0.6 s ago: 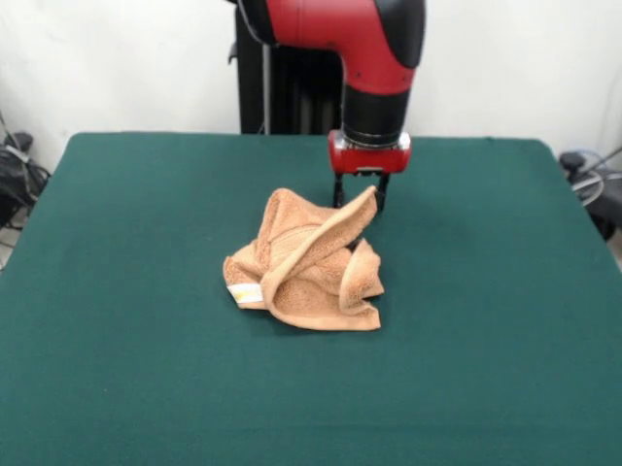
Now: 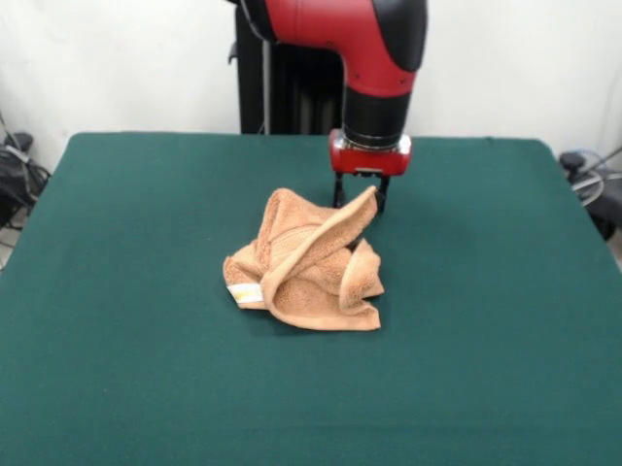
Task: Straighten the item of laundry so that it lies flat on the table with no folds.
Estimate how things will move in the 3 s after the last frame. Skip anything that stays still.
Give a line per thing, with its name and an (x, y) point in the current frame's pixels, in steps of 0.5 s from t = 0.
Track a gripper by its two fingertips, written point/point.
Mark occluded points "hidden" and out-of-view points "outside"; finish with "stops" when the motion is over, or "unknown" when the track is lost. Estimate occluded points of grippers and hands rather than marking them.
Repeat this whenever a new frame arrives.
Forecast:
gripper: (376, 212)/(347, 211) (391, 214)/(361, 212) (393, 201)/(360, 197) (380, 205)/(347, 200) (346, 232)/(312, 226) (345, 239)/(311, 233) (332, 235)/(326, 234)

